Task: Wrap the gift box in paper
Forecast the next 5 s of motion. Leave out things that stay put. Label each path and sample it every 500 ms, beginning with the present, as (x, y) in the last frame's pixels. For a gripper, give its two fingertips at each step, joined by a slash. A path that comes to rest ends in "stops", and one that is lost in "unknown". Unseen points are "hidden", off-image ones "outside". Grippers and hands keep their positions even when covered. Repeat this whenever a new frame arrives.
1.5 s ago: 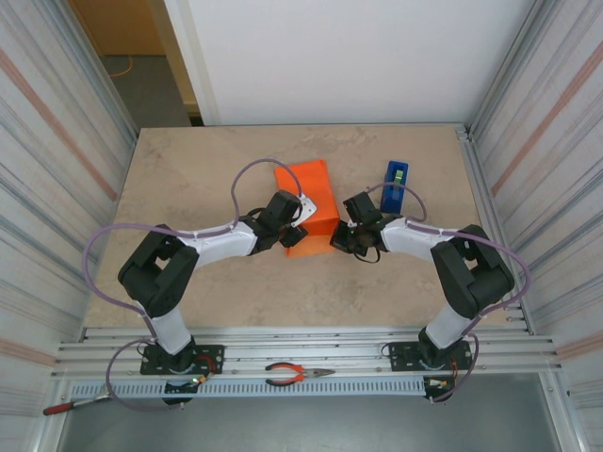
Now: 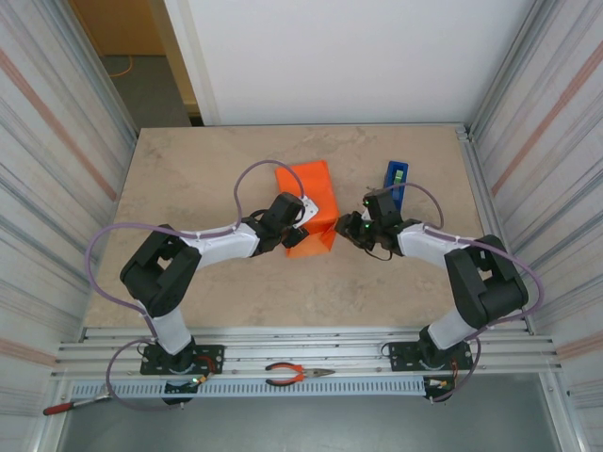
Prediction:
robot's left gripper: (286, 211)/(300, 229) (286, 211)/(301, 229) (286, 211)/(301, 229) (286, 212)/(301, 230) (292, 207)/(309, 224) (289, 206)/(307, 222) (288, 208)/(306, 223) (268, 203)/(291, 214) (253, 211)/(278, 217) (249, 213)/(276, 216) (247, 223)/(275, 225)
robot's right gripper: (336, 228)/(343, 234) (336, 237)/(336, 237) (324, 236)/(325, 237) (320, 239)/(320, 240) (346, 224)/(346, 224) (350, 230)/(350, 230) (336, 231)/(337, 231) (331, 240)/(331, 241) (318, 247)/(319, 247) (328, 243)/(328, 243) (336, 234)/(337, 235)

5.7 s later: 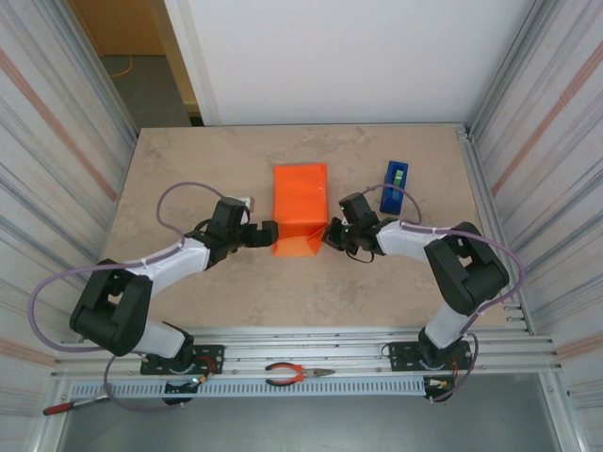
robot's left gripper: (245, 229)/(273, 229) (241, 233)/(268, 229) (254, 234)/(271, 232) (265, 242)/(280, 241) (266, 244)/(279, 243) (271, 249)/(279, 249) (275, 250)/(277, 250) (266, 249)/(278, 250) (274, 245)/(274, 245) (268, 243)/(277, 244) (272, 247)/(275, 247)

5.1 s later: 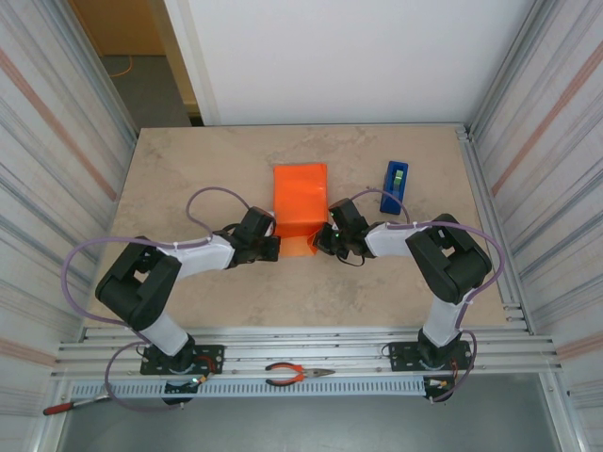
robot's left gripper: (274, 247)/(274, 247) (282, 241)/(282, 241) (288, 233)/(296, 232) (285, 231)/(300, 231) (272, 235)/(272, 235) (288, 240)/(288, 240) (295, 246)/(295, 247) (284, 233)/(285, 233) (269, 241)/(270, 241) (270, 241)/(271, 241) (285, 233)/(286, 233)
robot's right gripper: (315, 243)/(315, 243) (315, 243)/(315, 243) (314, 243)/(315, 244) (314, 244)/(314, 244) (314, 244)/(314, 244) (314, 244)/(314, 244) (322, 239)/(323, 239) (328, 241)/(328, 241) (317, 238)/(317, 238) (317, 239)/(318, 239) (324, 244)/(324, 244)

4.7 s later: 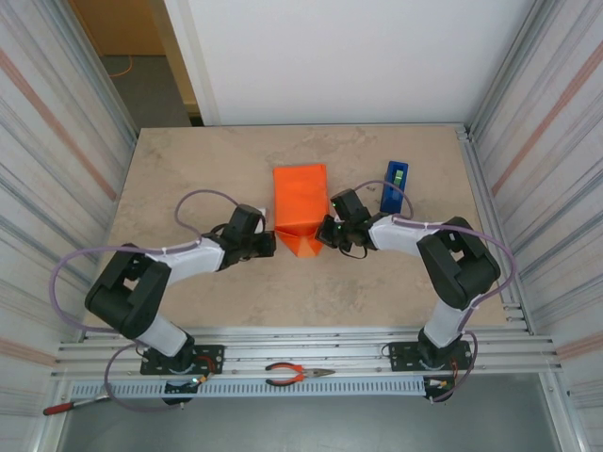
robot's left gripper: (273, 243)/(274, 243) (287, 233)/(287, 233) (270, 220)/(270, 220) (282, 212)/(283, 212) (286, 215)/(287, 215) (286, 214)/(288, 214) (263, 200)/(275, 198) (278, 206)/(290, 204) (270, 196)/(284, 195) (281, 240)/(284, 240) (284, 245)/(285, 245)
robot's right gripper: (318, 236)/(318, 237) (326, 243)/(327, 243) (333, 228)/(334, 228) (320, 209)/(320, 209) (321, 210)/(321, 210) (318, 214)/(319, 214) (341, 201)/(341, 201) (332, 204)/(332, 204) (346, 207)/(346, 207) (326, 232)/(326, 232) (324, 241)/(324, 241)

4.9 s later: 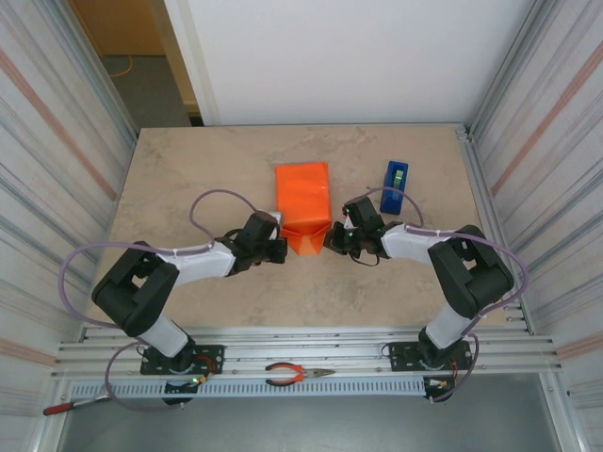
robot's left gripper: (284, 246)/(285, 247) (288, 236)/(289, 236) (290, 236)/(290, 236) (294, 232)/(295, 232) (298, 243)/(298, 243) (298, 246)/(299, 246) (281, 226)/(288, 228) (266, 239)/(269, 239) (281, 242)/(282, 242) (286, 236)/(286, 236) (287, 236)/(288, 236)

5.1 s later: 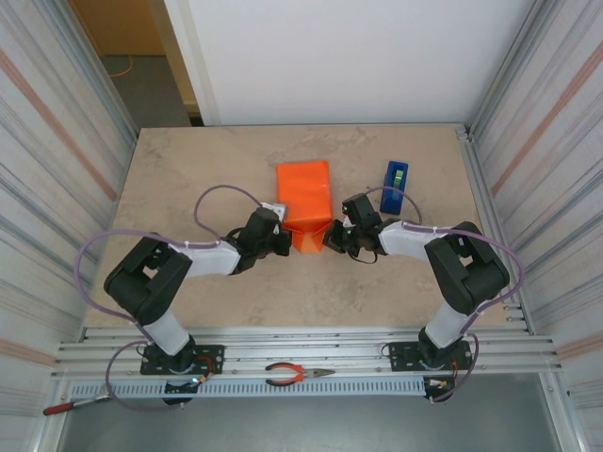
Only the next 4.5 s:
robot's left gripper: (289, 235)/(289, 235) (299, 243)/(299, 243) (276, 212)/(284, 212) (275, 195)/(288, 193) (277, 201)/(289, 199) (273, 211)/(286, 210) (262, 195)/(278, 194) (245, 224)/(271, 220) (242, 226)/(269, 222) (242, 228)/(269, 224)
robot's right gripper: (324, 241)/(324, 242) (319, 244)/(320, 244) (343, 212)/(343, 213) (341, 190)/(342, 190) (330, 196)/(330, 196) (326, 199)/(327, 200) (347, 205)/(353, 210) (324, 249)/(335, 253) (319, 253)/(328, 256) (319, 253)/(326, 255)

